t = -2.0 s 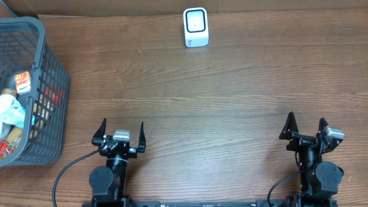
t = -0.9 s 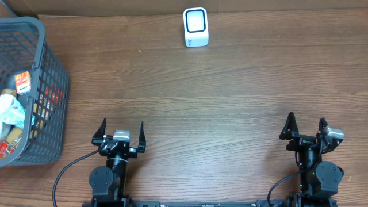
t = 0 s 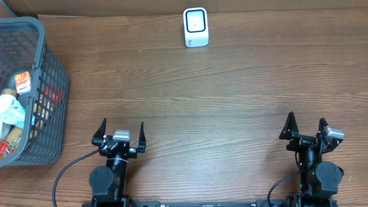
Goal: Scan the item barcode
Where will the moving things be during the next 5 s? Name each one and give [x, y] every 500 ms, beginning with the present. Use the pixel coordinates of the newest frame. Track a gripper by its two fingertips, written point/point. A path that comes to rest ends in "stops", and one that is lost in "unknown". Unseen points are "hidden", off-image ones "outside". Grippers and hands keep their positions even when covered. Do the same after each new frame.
teal packet: [13, 114] [13, 114] [13, 114] [13, 114] [13, 114] [13, 114] [13, 114] [13, 114] [13, 114] [20, 102] [58, 44]
robot's left gripper: [108, 120]/[139, 123] [108, 120]/[139, 122] [107, 121]/[139, 123] [99, 103]/[134, 107] [110, 71]/[143, 79] [91, 55]/[124, 54] outside outside/[12, 94] [17, 125]/[27, 112] [14, 115]/[14, 115] [39, 36]/[40, 35]
robot's right gripper: [291, 114]/[321, 119] [291, 114]/[321, 119] [288, 114]/[317, 118] [288, 105]/[320, 107] [291, 90]/[323, 95] [274, 91]/[300, 94] [271, 93]/[296, 97] [269, 94]/[293, 100] stops

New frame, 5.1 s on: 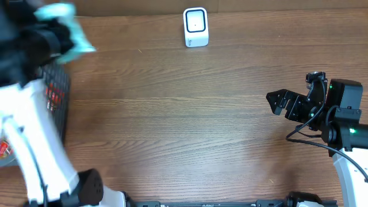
teal packet: [65, 32] [194, 84] [202, 99] stops
long spaghetti pack with red ends: [29, 122] [29, 122] [29, 122] [29, 122] [29, 122] [29, 122] [28, 122] [25, 119] [22, 99] [27, 59] [135, 61]
robot's left gripper: [80, 36]/[81, 36] [196, 86]/[197, 86] [184, 98]/[210, 94] [24, 45]/[61, 23] outside/[2, 87] [2, 123]/[30, 104] [18, 124]/[46, 116] [31, 115]/[32, 115] [12, 96]/[13, 96] outside [147, 41]/[147, 41]

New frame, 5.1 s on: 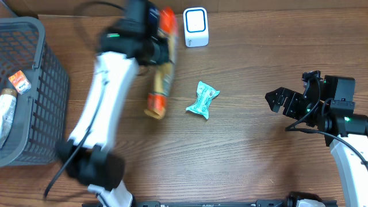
long spaghetti pack with red ends: [162, 63] [175, 83] [187, 102] stops
white tube with gold cap: [5, 116] [5, 116] [5, 116] [5, 116] [5, 116] [5, 116] [5, 116] [5, 116] [5, 115] [28, 113] [84, 109]
robot's left gripper: [164, 56]/[164, 55] [184, 89]/[187, 89] [189, 77]/[207, 82] [169, 71]/[188, 75] outside/[39, 23] outside outside/[7, 104] outside/[20, 116] outside/[15, 118] [11, 115]/[12, 115] [34, 47]/[35, 46]

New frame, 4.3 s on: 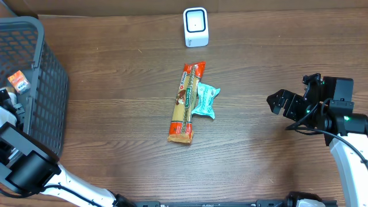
white tube with gold cap: [6, 114] [62, 110] [118, 106] [174, 102] [166, 103] [158, 103] stops
robot's left gripper: [11, 121]/[12, 121] outside [133, 67]/[134, 66] [166, 105]/[178, 104] [134, 35]/[165, 34] outside outside/[21, 64] [14, 89]/[34, 75] [19, 85]/[27, 79] [23, 85]/[23, 85] [16, 75]/[16, 75]
robot's right gripper: [268, 99]/[292, 108] [269, 99]/[292, 108] [268, 99]/[292, 108] [268, 100]/[292, 109] [268, 100]/[292, 109] [268, 101]/[292, 110] [268, 104]/[291, 113] [267, 107]/[291, 117] stops

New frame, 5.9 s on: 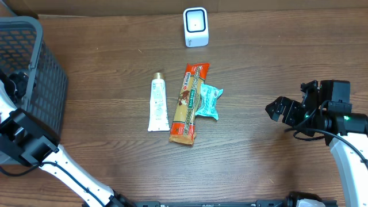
small orange and white packet: hidden [20, 83] [19, 84] [18, 85] [19, 80] [7, 53] [81, 23] [212, 67] [241, 105] [239, 108] [239, 108]
robot's left gripper: [16, 103]/[33, 86] [27, 96]/[27, 96] [6, 92]/[27, 76] outside/[21, 73] [22, 87]/[23, 86] [15, 66]/[15, 66] [83, 23]/[83, 23] [223, 75]/[224, 75] [230, 106]/[245, 109] [200, 54]/[227, 53] [156, 32]/[185, 26]
robot's right gripper: [267, 109]/[291, 119] [267, 110]/[291, 120] [267, 110]/[291, 120] [267, 110]/[291, 120] [267, 110]/[291, 120] [267, 110]/[291, 120] [267, 107]/[291, 117] [268, 106]/[291, 115] [268, 106]/[291, 115] [264, 100]/[280, 111] [232, 94]/[246, 99]

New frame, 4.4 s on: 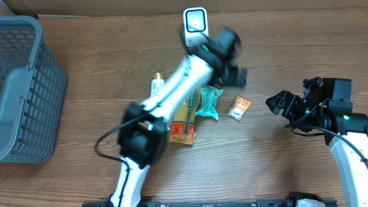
small orange and white packet: [239, 108] [239, 108] [239, 108] [239, 108] [239, 107] [239, 107] hidden [260, 104] [271, 103] [270, 108] [268, 114]
robot's left gripper: [214, 77]/[241, 79] [156, 30]/[186, 25] [154, 33]/[183, 28] [142, 32]/[173, 27] stops
robot's right gripper: [267, 102]/[286, 113] [236, 101]/[250, 108] [218, 89]/[234, 89] [230, 101]/[249, 102] [252, 120]/[269, 124] [225, 116]/[236, 113] [220, 119]/[230, 114] [241, 100]/[254, 101] [251, 73]/[273, 78] [266, 95]/[276, 98] [262, 109]/[274, 114]

